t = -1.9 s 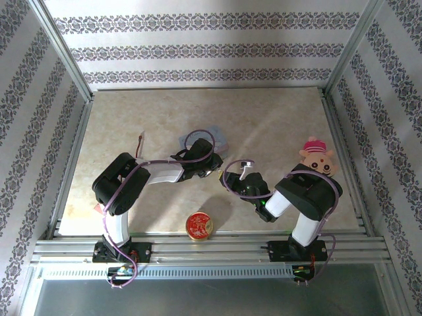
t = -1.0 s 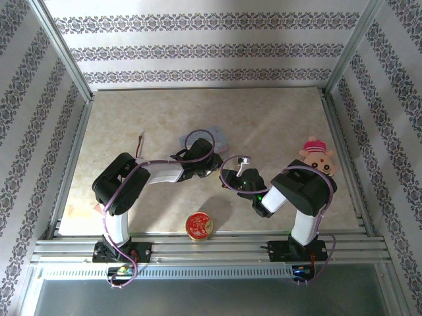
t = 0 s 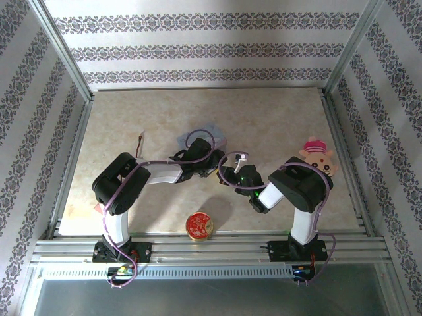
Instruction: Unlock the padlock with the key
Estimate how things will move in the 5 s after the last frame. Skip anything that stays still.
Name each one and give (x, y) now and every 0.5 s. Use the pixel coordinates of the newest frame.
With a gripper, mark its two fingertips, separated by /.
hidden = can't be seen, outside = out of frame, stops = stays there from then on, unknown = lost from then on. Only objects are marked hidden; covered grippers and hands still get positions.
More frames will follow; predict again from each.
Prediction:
small black padlock: (214, 165) (213, 162) (211, 160) (210, 158) (211, 156) (211, 159) (209, 167) hidden hidden hidden hidden
small silver key on ring: (217, 170) hidden hidden (214, 162) (214, 161) (214, 163) (212, 172) hidden hidden hidden hidden
robot's left gripper: (216, 168)/(225, 160) (206, 171)/(218, 164) (203, 166)/(216, 160) (207, 160)/(214, 156) (208, 157)/(209, 156) (208, 161)/(209, 160) (206, 167)/(206, 166) (207, 171)/(208, 171) stops
robot's right gripper: (217, 168)/(217, 168) (216, 168)/(216, 168) (216, 164)/(216, 164) (214, 161)/(214, 161) (214, 162)/(214, 162) (214, 162)/(216, 164) (219, 173)/(222, 174) (222, 178)/(226, 177) (210, 179)/(214, 177) stops

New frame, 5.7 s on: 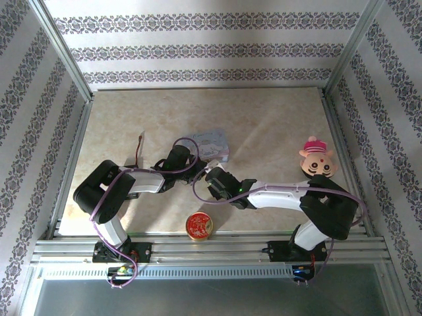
robot's right gripper: (215, 182)/(218, 180) (216, 182)/(218, 180) (213, 177)/(216, 176) (213, 176)/(214, 175) (213, 175)/(213, 175) (214, 175)/(214, 175) (214, 175)/(214, 175) (213, 171)/(218, 171) (214, 170)/(220, 169) (211, 170)/(216, 168) (218, 177)/(222, 175)

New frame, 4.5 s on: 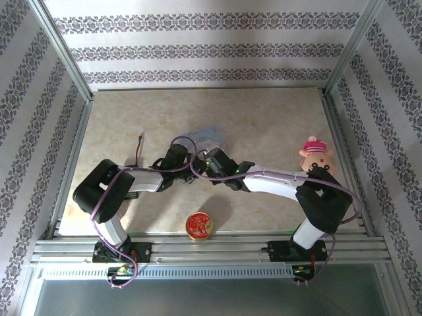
light blue tin box: (202, 145) (203, 145) (203, 145) (202, 144) (200, 144) (199, 142) (199, 142) (197, 141) (194, 140) stops
small black padlock: hidden (210, 169) hidden hidden hidden (208, 165) (209, 166) (211, 162) (214, 155) (209, 157) hidden
small silver key on ring: hidden hidden hidden hidden hidden hidden (212, 170) (214, 165) (217, 160) (209, 162) hidden
robot's left gripper: (208, 169)/(208, 169) (209, 169)/(209, 169) (209, 169)/(209, 169) (209, 169)/(209, 169) (207, 167)/(207, 167) (207, 167)/(207, 167) (208, 166)/(208, 166) (207, 171)/(212, 166) (198, 177)/(212, 164) (186, 159)/(202, 149) (170, 143)/(190, 136)
robot's right gripper: (211, 170)/(216, 168) (218, 177)/(222, 175) (212, 179)/(216, 176) (212, 174)/(214, 172) (211, 172)/(211, 172) (212, 172)/(212, 172) (212, 170)/(212, 170) (217, 163)/(217, 163) (217, 159)/(217, 159) (215, 160)/(217, 162) (208, 158)/(217, 160)

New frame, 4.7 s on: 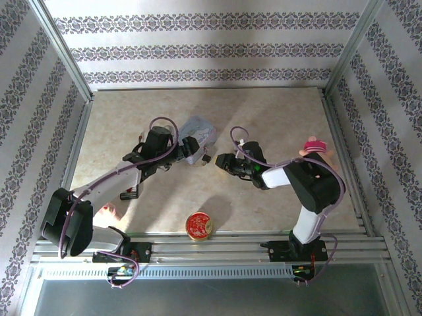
light blue tin box: (193, 140) (193, 140) (192, 139) (191, 139) (191, 139) (191, 140) (194, 144) (199, 148) (200, 149) stops
robot's left gripper: (179, 155)/(196, 146) (166, 146)/(186, 138) (168, 146)/(179, 140) (168, 144)/(178, 139) (168, 144)/(178, 139) (168, 145)/(178, 139) (167, 154)/(177, 148) (175, 157)/(182, 153) (171, 164)/(188, 154) (171, 163)/(191, 158) (172, 163)/(191, 158)
robot's right gripper: (215, 161)/(219, 163) (206, 157)/(216, 158) (203, 157)/(216, 157) (197, 159)/(210, 158) (201, 160)/(209, 159) (203, 160)/(208, 160) (207, 164)/(212, 164) (213, 171)/(217, 171) (213, 170)/(217, 171) stops

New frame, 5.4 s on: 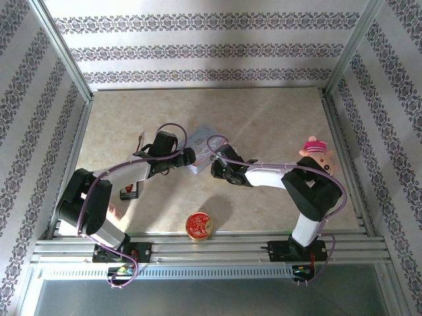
robot's right gripper: (216, 168)/(220, 169) (215, 166)/(220, 167) (215, 166)/(219, 167) (215, 165)/(219, 167) (216, 164)/(220, 166) (216, 164)/(219, 166) (217, 160)/(220, 162) (219, 163)/(223, 164) (228, 163)/(232, 165) (260, 169)/(265, 171) (256, 170)/(261, 170)

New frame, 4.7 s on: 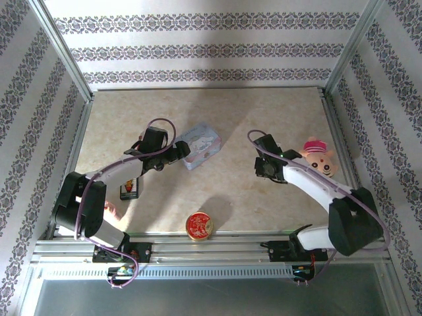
light blue tin box: (200, 145) (200, 145) (206, 138) (213, 131) stops
small black padlock: hidden (253, 172) (251, 172) (248, 173) (246, 175) stops
robot's left gripper: (170, 159)/(187, 151) (175, 160)/(189, 152) (184, 145)/(196, 137) (190, 133)/(200, 124) (191, 128)/(201, 118) (176, 132)/(188, 120) (142, 142)/(159, 131) (112, 159)/(134, 150) (111, 153)/(135, 148) (122, 149)/(145, 149) (130, 149)/(152, 151)
robot's right gripper: (263, 169)/(268, 170) (253, 170)/(258, 170) (249, 170)/(254, 170) (247, 171)/(252, 171) (244, 173)/(249, 173) (240, 173)/(251, 173) (251, 159)/(266, 159) (264, 155)/(289, 159) (270, 156)/(294, 158) (275, 154)/(300, 155) (278, 154)/(303, 156)

